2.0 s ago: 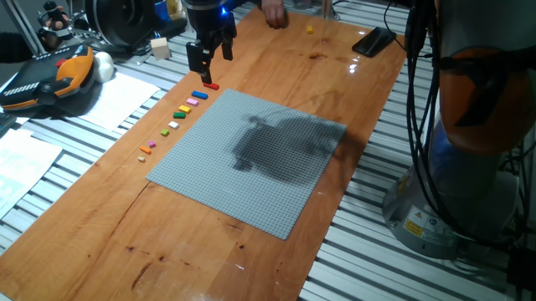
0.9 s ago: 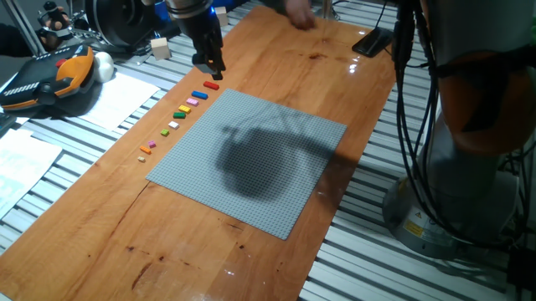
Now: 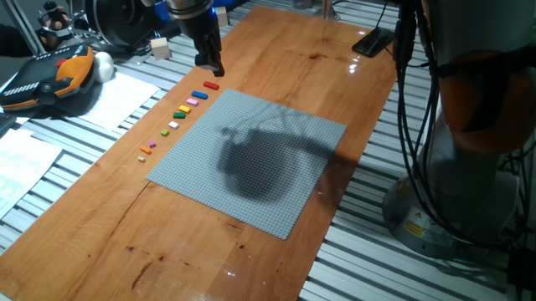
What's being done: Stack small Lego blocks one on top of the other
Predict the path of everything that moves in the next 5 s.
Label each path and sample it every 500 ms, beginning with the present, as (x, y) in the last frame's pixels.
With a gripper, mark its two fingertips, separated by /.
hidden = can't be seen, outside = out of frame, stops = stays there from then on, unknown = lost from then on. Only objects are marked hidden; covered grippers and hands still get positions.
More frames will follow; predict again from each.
gripper: (220, 74)/(220, 74) (220, 74)/(220, 74) (220, 74)/(220, 74) (220, 74)/(220, 74) (219, 74)/(219, 74) (219, 74)/(219, 74) (213, 63)/(213, 63) (205, 50)/(205, 50) (202, 50)/(202, 50) (201, 51)/(202, 49) (197, 61)/(202, 54)

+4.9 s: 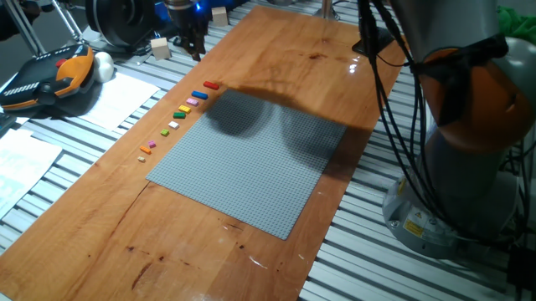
gripper: (198, 59)/(201, 53) (196, 67)/(204, 55) (196, 68)/(204, 57) (195, 68)/(205, 57) (198, 75)/(206, 65) (203, 82)/(212, 72) (206, 84)/(211, 78) (207, 85)/(212, 79) (208, 84)/(210, 81) (210, 84)/(212, 81) (211, 88)/(214, 84)

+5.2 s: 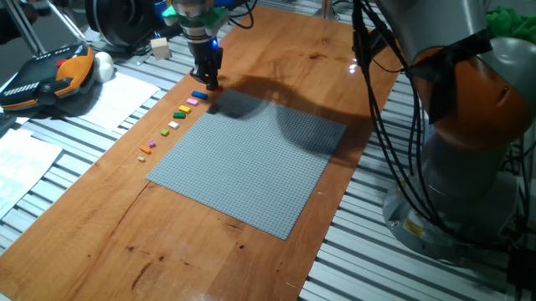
red Lego brick: (214, 86) (219, 93) (225, 100) (229, 104) stops
gripper: (211, 88)/(214, 84) (211, 88)/(214, 85) (218, 93)/(221, 90) (226, 102)/(228, 99) (227, 104)/(230, 101) (226, 106)/(229, 102) (226, 106)/(228, 103) (225, 107)/(228, 103) (225, 106)/(228, 103) (224, 107)/(229, 100) (222, 102)/(228, 96)

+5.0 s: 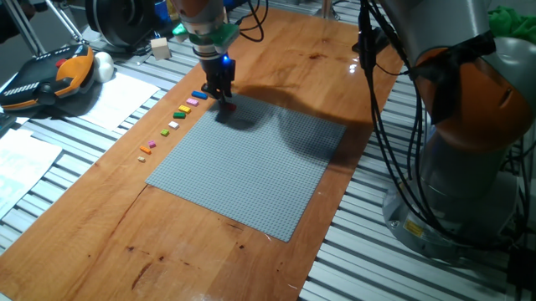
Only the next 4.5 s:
gripper: (222, 102)/(228, 96) (225, 100)/(225, 100) (226, 103)/(226, 103) (227, 100)/(227, 100) (229, 103)/(229, 103) (227, 104)/(227, 104) (225, 90)/(225, 90) (225, 79)/(225, 79) stops

